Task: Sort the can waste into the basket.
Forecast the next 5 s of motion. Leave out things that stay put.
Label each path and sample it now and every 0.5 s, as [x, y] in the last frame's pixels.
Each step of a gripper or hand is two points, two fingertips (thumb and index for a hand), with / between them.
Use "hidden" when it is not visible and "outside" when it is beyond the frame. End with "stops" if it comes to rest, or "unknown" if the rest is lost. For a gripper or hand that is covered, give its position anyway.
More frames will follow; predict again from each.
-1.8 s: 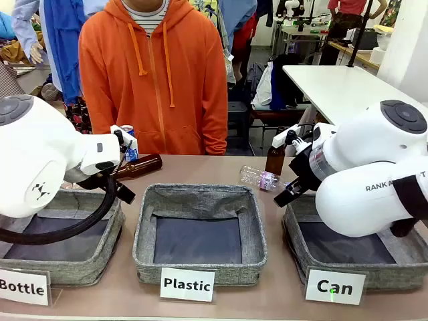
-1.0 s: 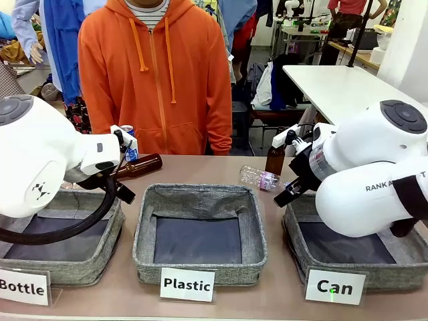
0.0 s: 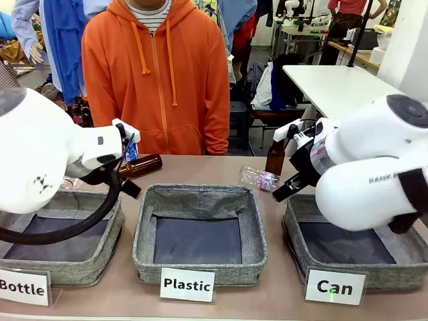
small plastic bottle with blue cap: [264, 180] [264, 180] [264, 180] [264, 180] [264, 180] [257, 172] [237, 168] [219, 195] [198, 235] [189, 254] [190, 253]
hand on the right: outside outside [217, 153]/[223, 154] [223, 148]/[227, 153] [234, 171]/[242, 176] [232, 171]/[237, 176] [208, 159]/[210, 168] [189, 184]/[187, 197] [190, 187]/[193, 198] [195, 155]/[201, 161] outside
robot's left gripper: [137, 197]/[113, 182] [104, 153]/[85, 154] outside outside outside [49, 145]/[33, 156] [102, 146]/[88, 135] [107, 142]/[93, 130] [113, 140]/[102, 128] [119, 143]/[115, 132] [125, 147]/[121, 137]
robot's right gripper: [297, 182]/[274, 196] [327, 162]/[310, 153] outside outside stops

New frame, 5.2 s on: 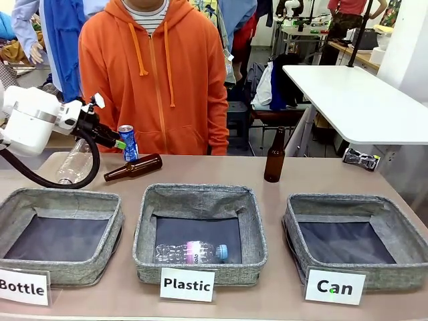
dented blue can: [128, 143] [128, 143] [129, 143] [117, 140] [68, 134] [49, 136] [52, 144] [54, 152] [163, 159] [299, 165] [357, 167]
brown glass bottle: [275, 157] [275, 157] [275, 157] [275, 157] [275, 157] [250, 150] [209, 138] [167, 127] [137, 130] [110, 136] [83, 171]
hand on the left: outside outside outside outside outside outside outside [154, 116]/[151, 126] [134, 123]/[134, 134] [110, 131]/[112, 145] [82, 164]/[79, 183]
hand on the right: outside outside outside outside [261, 146]/[292, 135] [239, 141]/[263, 133] [203, 131]/[214, 129] [166, 121]/[166, 125] outside outside outside
robot's left gripper: [125, 147]/[122, 137] [132, 144]/[128, 134] [135, 141]/[134, 139] [133, 139]/[132, 134] [94, 122]/[96, 114] [27, 156]/[38, 145] [23, 167]/[34, 155] [45, 161]/[55, 149] [161, 173]/[172, 157] [368, 176]/[366, 158] [369, 176]/[365, 164]

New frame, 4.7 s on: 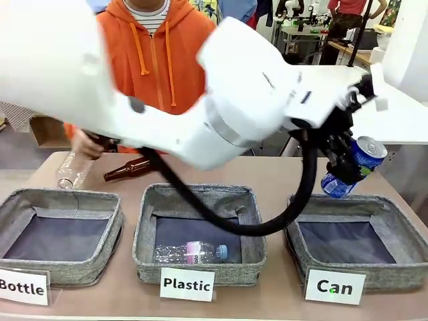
dented blue can: [353, 167] [359, 168] [357, 184] [339, 212] [326, 219] stops
brown glass bottle: [99, 138] [73, 193] [55, 235] [44, 249] [33, 250] [35, 249] [42, 246] [48, 242] [51, 241] stops
hand on the left: [100, 134]/[103, 149] [70, 184]/[64, 205] [54, 222]/[38, 245] [58, 206]/[40, 225] [90, 150]/[82, 164] [134, 130]/[132, 138] outside outside outside outside [104, 138]/[91, 142]
robot's left gripper: [369, 175]/[366, 161] [379, 175]/[375, 164] [376, 182]/[369, 162] [372, 188]/[366, 166] [363, 188]/[358, 164] [278, 167]/[275, 144] [128, 120]/[130, 121] outside/[4, 138] outside/[10, 136] stops
robot's right gripper: outside outside outside outside outside outside [385, 165]/[386, 132] [327, 159]/[331, 127] [329, 155]/[334, 122] [329, 155]/[334, 123] [321, 171]/[307, 152]

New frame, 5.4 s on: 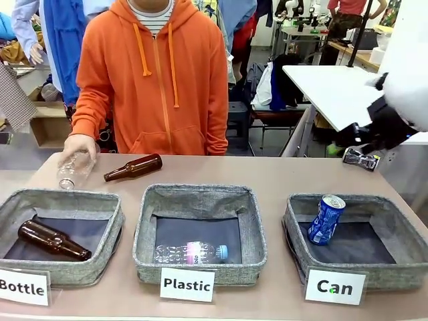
large clear plastic bottle: [78, 165] [105, 158] [133, 152] [158, 153] [174, 183] [189, 212] [202, 236] stops
crushed black can: [361, 159] [361, 159] [361, 159] [361, 159] [361, 159] [361, 159] [361, 159] [361, 159] [361, 159] [360, 157] [361, 143]
hand on the left: [94, 159]/[72, 159] [119, 154]/[99, 159] [143, 149]/[126, 159] [164, 148]/[150, 162] [173, 160]/[163, 173] [183, 173]/[176, 185] [183, 175]/[180, 185] [149, 133]/[150, 140] outside outside outside
robot's right gripper: [357, 154]/[328, 150] [402, 154]/[365, 157] [388, 152]/[354, 154] [365, 133]/[347, 144] [368, 139]/[356, 152] [370, 142]/[357, 154] [368, 147]/[359, 160] [365, 151]/[358, 163] [360, 160]/[359, 161] [360, 159]/[358, 163] [359, 147]/[357, 151]

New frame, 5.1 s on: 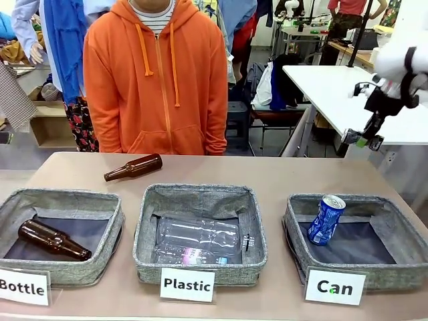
brown glass bottle: [52, 241] [52, 241] [52, 241] [52, 241] [52, 241] [52, 241] [48, 242] [42, 246] [39, 247] [44, 245] [50, 241]
crushed black can: [362, 140] [383, 179] [397, 208] [385, 224] [367, 236] [356, 244] stops
brown glass bottle: [136, 167] [136, 167] [136, 167] [128, 162] [118, 156] [95, 172] [75, 207] [72, 223] stops
hand on the left: outside [135, 139]/[130, 144] [145, 148]/[145, 159] [137, 147]/[139, 160] [124, 144]/[126, 158] [109, 163]/[98, 180] [98, 200]/[74, 219] [89, 202]/[68, 218] [97, 160]/[86, 172] [118, 129]/[116, 140] outside
robot's left gripper: outside/[9, 137] outside/[9, 136] outside/[9, 137] outside/[9, 137] outside/[9, 137] outside/[9, 137] outside outside outside outside [5, 160]/[33, 171]
robot's right gripper: [360, 143]/[359, 147] [374, 171]/[377, 177] [392, 213]/[398, 223] [388, 201]/[400, 217] [379, 186]/[394, 209] [375, 155]/[377, 154] [369, 137]/[373, 118] stops

